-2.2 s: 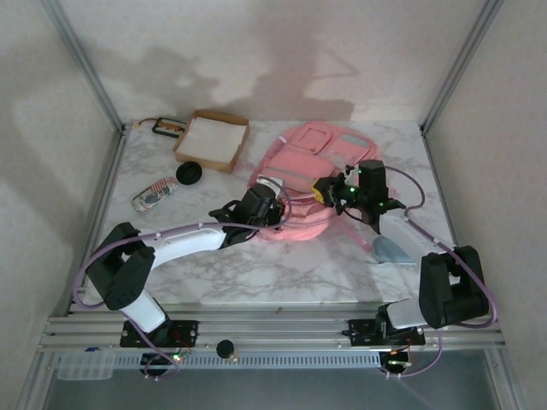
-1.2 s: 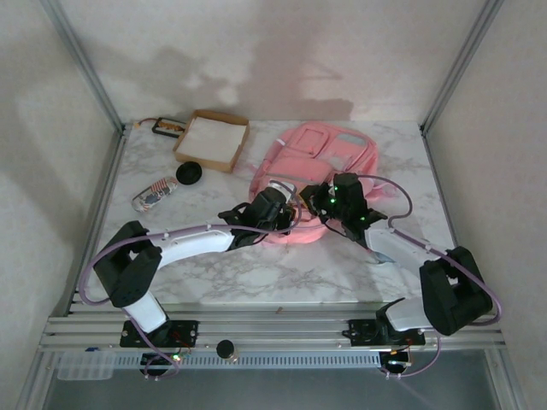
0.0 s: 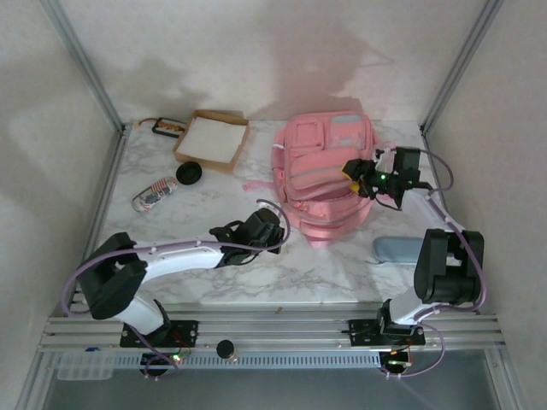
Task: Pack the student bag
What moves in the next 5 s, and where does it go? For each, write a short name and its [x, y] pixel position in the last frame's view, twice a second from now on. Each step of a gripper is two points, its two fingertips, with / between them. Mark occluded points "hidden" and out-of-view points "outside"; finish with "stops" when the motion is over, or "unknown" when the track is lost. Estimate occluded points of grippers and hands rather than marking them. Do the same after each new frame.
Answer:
robot's left gripper: [278, 231]/[279, 231] [282, 210]/[283, 210] [278, 204]/[278, 204] [270, 203]/[281, 204] [278, 200]/[289, 206] [294, 195]/[302, 200] [297, 196]/[298, 197] [296, 196]/[302, 200] [298, 194]/[307, 201] [303, 194]/[304, 194] [293, 199]/[294, 199]
robot's right gripper: [341, 170]/[346, 180] [320, 182]/[332, 199] [308, 186]/[314, 193] [309, 177]/[309, 178] [315, 168]/[315, 169] [314, 170]/[314, 171] stops

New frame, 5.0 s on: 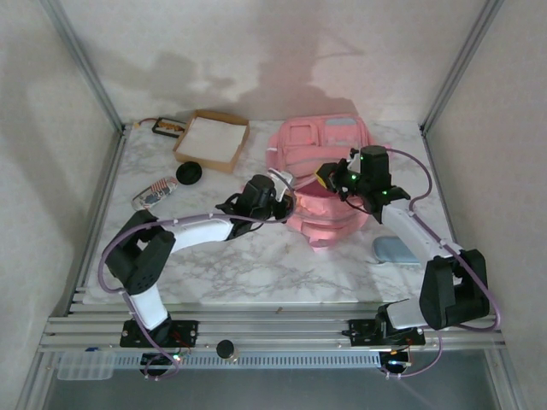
pink backpack: [322, 177] [320, 182] [320, 188] stops
flag-patterned pencil case: [154, 194] [154, 194] [154, 194] [154, 194] [154, 194] [154, 194] [154, 194] [156, 199] [159, 207] [164, 209] [169, 209]
robot's left gripper: [294, 199]/[294, 199] [284, 203]/[284, 203] [269, 191]/[270, 191] [252, 189]/[262, 190] [185, 167]/[204, 159] [174, 169]/[193, 160] [140, 182]/[158, 169] [143, 192]/[162, 179] [148, 209]/[168, 193] [147, 211]/[170, 192] [160, 219]/[185, 206]
robot's right gripper: [315, 173]/[316, 174] [328, 182]/[328, 183] [329, 187]/[330, 188] [322, 182]/[324, 188] [341, 176]/[361, 187] [317, 180]/[341, 188] [302, 184]/[325, 189] [301, 184]/[325, 190] [302, 186]/[326, 192] [327, 181]/[351, 191] [325, 184]/[349, 194]

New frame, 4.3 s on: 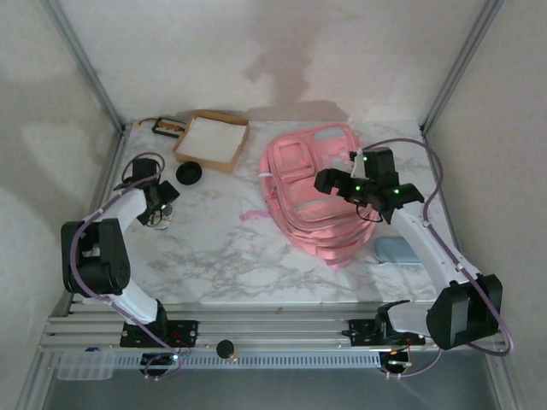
flag-patterned pencil case: [162, 209] [167, 209] [172, 208] [170, 208] [173, 209] [229, 210] [284, 211] [331, 208] [363, 202] [387, 197] [385, 201]
robot's left gripper: [149, 214]/[170, 196] [152, 216]/[176, 200] [161, 219]/[184, 207] [162, 218]/[180, 206] [167, 218]/[181, 208] [225, 200]/[242, 201] [291, 216]/[305, 227] [309, 213]/[322, 226] [312, 200]/[329, 224] [322, 201]/[333, 221] [327, 197]/[334, 212]
robot's right gripper: [318, 182]/[342, 191] [326, 184]/[350, 194] [324, 185]/[348, 195] [323, 186]/[347, 196] [322, 186]/[345, 196] [326, 185]/[344, 198] [308, 184]/[321, 199] [318, 187]/[323, 193] [388, 175]/[391, 183] [403, 178]/[405, 187] [401, 183]/[403, 191]

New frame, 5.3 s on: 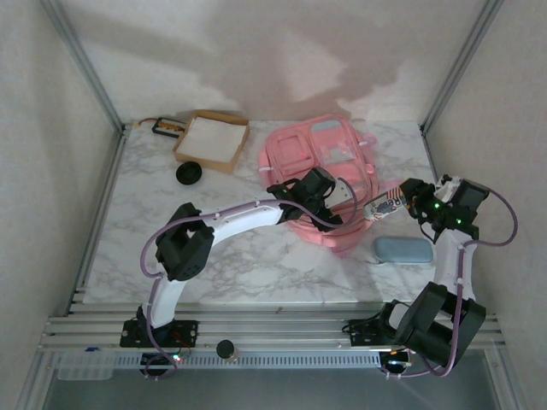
flag-patterned pencil case: [385, 203] [385, 203] [385, 204] [385, 206] [385, 207] [343, 193] [327, 189] [319, 187] [315, 187] hidden hidden
robot's left gripper: [326, 194]/[339, 219] [328, 198]/[337, 218] [333, 197]/[338, 209] [335, 203]/[337, 208] [342, 188]/[342, 189] [340, 172]/[340, 173] [334, 173]/[335, 173] [323, 159]/[324, 159] [325, 161]/[326, 161] [327, 163]/[328, 163] [307, 194]/[325, 197]
robot's right gripper: [400, 185]/[402, 193] [400, 185]/[402, 193] [399, 186]/[401, 195] [398, 187]/[401, 196] [399, 189]/[401, 197] [354, 174]/[356, 181] [316, 158]/[319, 169] [327, 167]/[337, 185] [320, 160]/[328, 173] [334, 170]/[344, 183] [362, 173]/[377, 185]

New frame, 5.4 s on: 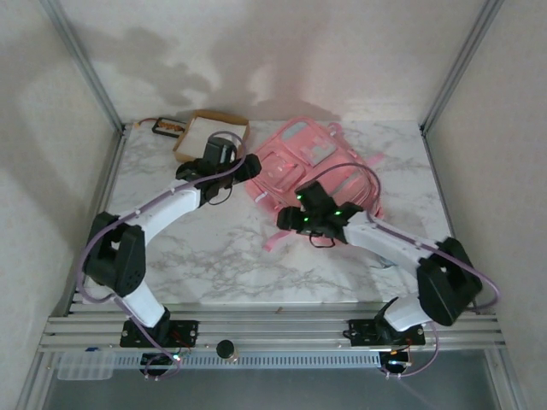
robot's left gripper: [239, 170]/[257, 164] [248, 191]/[265, 184] [250, 191]/[267, 184] [252, 191]/[269, 185] [257, 194]/[274, 188] [259, 192]/[276, 186] [280, 196]/[290, 187] [286, 187]/[287, 187] [271, 176]/[273, 175] [296, 208]/[304, 200] [306, 212]/[310, 206]
robot's right gripper: [283, 221]/[300, 224] [305, 211]/[322, 216] [287, 211]/[296, 214] [295, 204]/[304, 208] [294, 206]/[300, 208] [296, 206]/[297, 207] [299, 206]/[300, 206] [306, 208]/[307, 208] [330, 216]/[330, 216] [318, 222]/[318, 222] [317, 223]/[317, 223]

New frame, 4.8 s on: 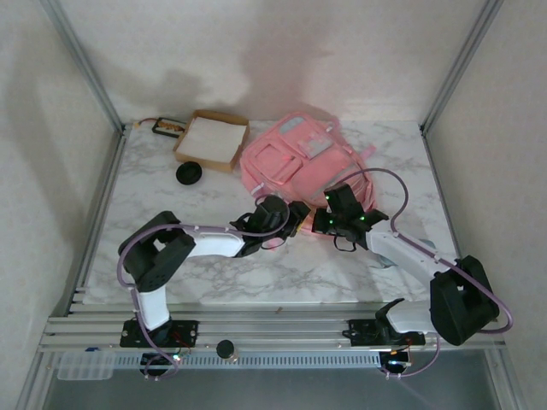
pink backpack: [308, 173] [304, 175] [288, 182] [282, 184] [281, 184] [281, 185] [283, 189] [268, 191] [261, 192] stops
cardboard box with white paper: [212, 141] [212, 141] [205, 139] [200, 137] stops
black board with orange connectors: [170, 128] [170, 128] [163, 128] [156, 128] stops
robot's left gripper: [303, 219]/[309, 210] [304, 208]/[304, 207] [256, 201]/[257, 200] [229, 205]/[237, 195] [278, 227]/[284, 212] [288, 213]/[288, 213] [272, 212]/[272, 212] [220, 214]/[220, 213] stops
robot's right gripper: [317, 222]/[317, 222] [325, 221]/[326, 221] [331, 212]/[332, 212] [315, 215]/[315, 215] [313, 218]/[314, 218] [318, 218]/[319, 218] [326, 213]/[327, 213] [340, 204]/[341, 204] [291, 223]/[298, 220] [274, 232]/[284, 222] [277, 230]/[282, 222]

